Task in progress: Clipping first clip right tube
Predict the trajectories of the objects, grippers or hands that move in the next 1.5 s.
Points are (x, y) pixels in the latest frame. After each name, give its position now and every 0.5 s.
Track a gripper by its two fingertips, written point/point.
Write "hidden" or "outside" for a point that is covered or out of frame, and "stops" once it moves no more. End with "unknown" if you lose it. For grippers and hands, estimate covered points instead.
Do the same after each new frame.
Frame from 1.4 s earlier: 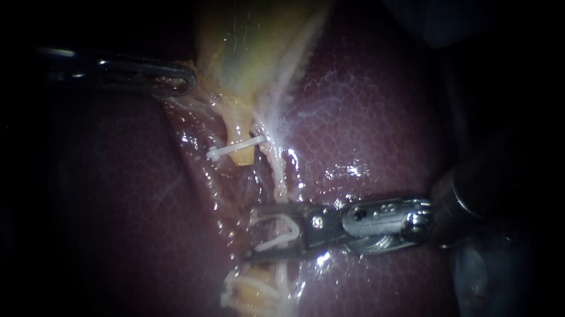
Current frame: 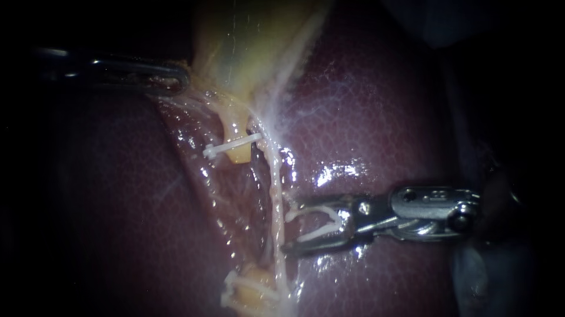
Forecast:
white surgical clip: (316, 222) (281, 236) (273, 250) (275, 251)
right gripper: (287, 203)/(283, 252) (255, 222)/(248, 265) (245, 234)/(240, 283) (245, 237)/(242, 283)

